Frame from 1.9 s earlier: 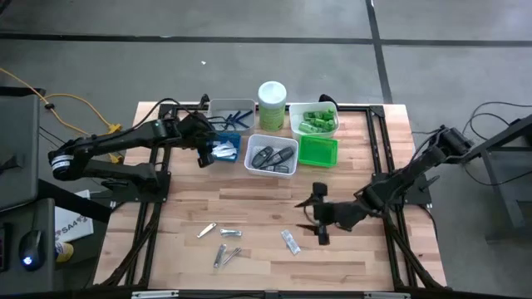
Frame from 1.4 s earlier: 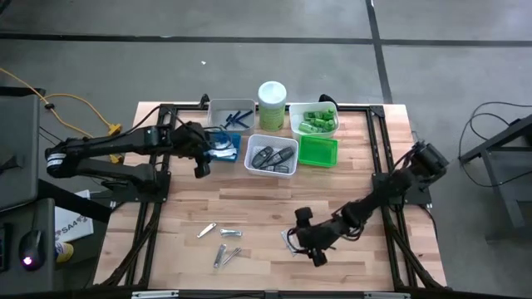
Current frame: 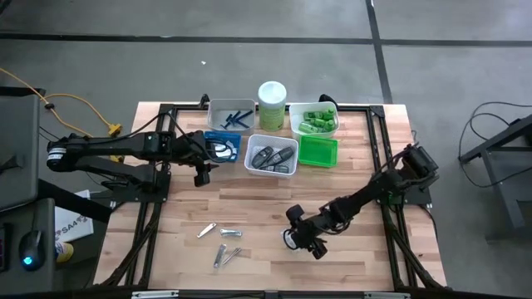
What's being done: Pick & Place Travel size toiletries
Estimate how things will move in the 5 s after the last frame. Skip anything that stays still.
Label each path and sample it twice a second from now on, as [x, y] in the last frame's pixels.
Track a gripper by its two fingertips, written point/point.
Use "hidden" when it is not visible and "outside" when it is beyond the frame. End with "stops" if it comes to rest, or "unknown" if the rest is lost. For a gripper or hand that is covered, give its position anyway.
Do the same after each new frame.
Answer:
small clear plastic packet: [291, 242] [290, 242] [290, 241] [291, 241] [291, 241] [287, 236] [278, 223] [270, 210] [264, 201] [261, 198] [260, 197]
robot's left gripper: [217, 157]/[218, 165] [217, 157]/[218, 165] [216, 157]/[218, 166] [216, 157]/[218, 166] [216, 157]/[218, 166] [217, 157]/[218, 166] [232, 168]/[231, 176] [248, 184]/[244, 192] [256, 191]/[252, 198] [258, 191]/[254, 197] [260, 189]/[257, 196]
robot's right gripper: [296, 247]/[289, 235] [296, 253]/[289, 242] [296, 251]/[291, 241] [298, 245]/[296, 241] [298, 248]/[296, 243] [293, 245]/[293, 245] [283, 227]/[283, 227] [271, 212]/[271, 211] [267, 205]/[267, 205] [263, 201]/[263, 201] [262, 199]/[262, 199]

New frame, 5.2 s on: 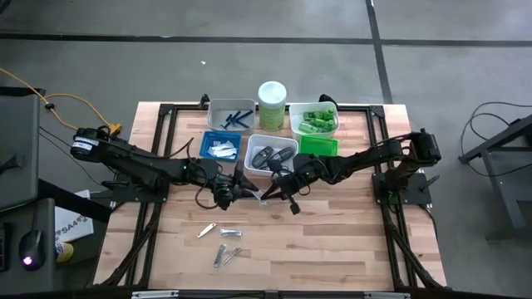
small clear plastic packet: [260, 197] [259, 196] [255, 172] [240, 155] [228, 151] [224, 152] stops
robot's left gripper: [259, 191]/[257, 196] [258, 193]/[258, 193] [257, 179]/[257, 179] [230, 147]/[230, 147] [221, 142]/[222, 145] [215, 160]/[217, 166] [206, 192]/[208, 198] [206, 219]/[207, 225] [205, 226]/[207, 233] [203, 231]/[205, 238] [201, 231]/[202, 233]
robot's right gripper: [261, 199]/[261, 199] [261, 198]/[261, 198] [261, 197]/[258, 185] [267, 194]/[266, 178] [270, 194]/[269, 179] [272, 195]/[272, 180] [274, 198]/[274, 183] stops

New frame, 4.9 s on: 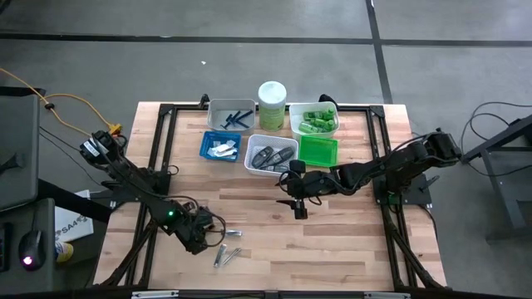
tapered silver nail clipper: hidden hidden hidden hidden hidden hidden hidden [275, 194] [275, 193] [277, 188] [285, 169]
robot's left gripper: [201, 230]/[202, 234] [200, 228]/[200, 232] [200, 228]/[199, 230] [208, 223]/[208, 225] [223, 206]/[223, 208] [242, 199]/[241, 202] [263, 193]/[263, 195] [267, 190]/[266, 193] [269, 191]/[268, 194] [269, 191]/[268, 196] [263, 179]/[263, 190]
robot's right gripper: [277, 201]/[276, 186] [277, 201]/[276, 186] [279, 201]/[278, 187] [279, 203]/[279, 189] [279, 207]/[279, 194] [285, 205]/[286, 193] [275, 203]/[276, 189] [270, 200]/[271, 186] [269, 196]/[270, 189] [269, 195]/[269, 192] [290, 166]/[291, 163]

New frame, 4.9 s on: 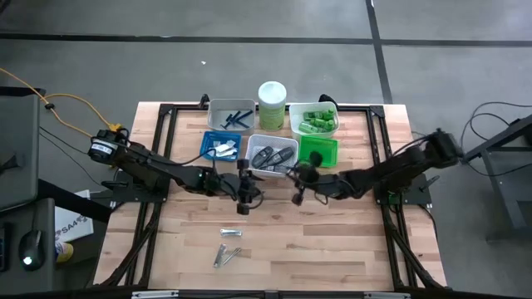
tapered silver nail clipper: [285, 169] hidden hidden hidden hidden hidden [321, 159] stops
silver nail clipper: [231, 233] [231, 233] [231, 233] [231, 233] [231, 233] hidden hidden hidden hidden [278, 205] [280, 203]
robot's left gripper: [265, 180]/[265, 191] [258, 178]/[258, 188] [256, 179]/[257, 188] [243, 189]/[243, 198] [230, 215]/[227, 225] [237, 223]/[233, 237] [239, 225]/[236, 235] [239, 226]/[238, 229] [268, 209]/[267, 212] [279, 200]/[279, 203] [280, 200]/[279, 204]
robot's right gripper: [281, 174]/[282, 171] [312, 149]/[314, 148] [313, 149]/[319, 147] [305, 157]/[310, 153] [303, 170]/[307, 164] [302, 180]/[307, 170] [301, 180]/[307, 170] [301, 182]/[306, 172] [289, 202]/[292, 189] [275, 203]/[278, 189] [266, 202]/[268, 188]

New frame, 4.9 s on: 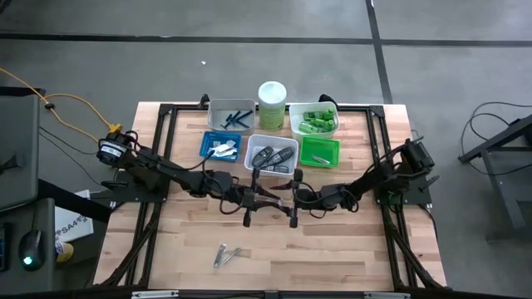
silver nail clipper: [280, 203] [280, 201] [275, 197] [272, 186] [278, 179] hidden hidden [316, 149] stops
robot's left gripper: [280, 200]/[279, 204] [280, 200]/[279, 204] [280, 194]/[280, 200] [278, 180]/[278, 195] [265, 167]/[267, 181] [244, 164]/[247, 176] [237, 174]/[240, 186] [233, 186]/[236, 198] [224, 204]/[230, 212] [215, 229]/[223, 236] [217, 241]/[226, 248]
robot's right gripper: [269, 204]/[270, 190] [265, 198]/[266, 191] [265, 196]/[266, 191] [267, 186]/[269, 182] [283, 176]/[285, 172] [317, 161]/[319, 157] [328, 155]/[330, 151] [326, 156]/[332, 148] [320, 165]/[325, 157] [318, 181]/[321, 173] [319, 187]/[321, 179]

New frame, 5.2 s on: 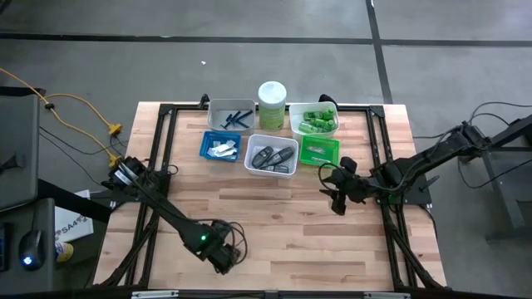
silver nail clipper: hidden hidden hidden hidden [278, 223] [285, 226] [290, 227] [290, 223] [296, 200] [309, 176] hidden
robot's left gripper: [216, 246]/[226, 252] [213, 257]/[223, 262] [210, 259]/[215, 262] [222, 246]/[224, 248] [261, 225]/[262, 228] [278, 223]/[278, 227] [285, 224]/[285, 227] [286, 223]/[286, 229] [281, 215]/[283, 226] [259, 202]/[264, 213] [248, 210]/[253, 219]
robot's right gripper: [320, 190]/[322, 181] [321, 194]/[323, 185] [322, 197]/[324, 188] [317, 206]/[318, 197] [294, 225]/[293, 215] [287, 230]/[286, 220] [288, 236]/[286, 225] [287, 231]/[286, 228] [291, 204]/[291, 202] [317, 159]/[319, 157] [321, 146]/[323, 145]

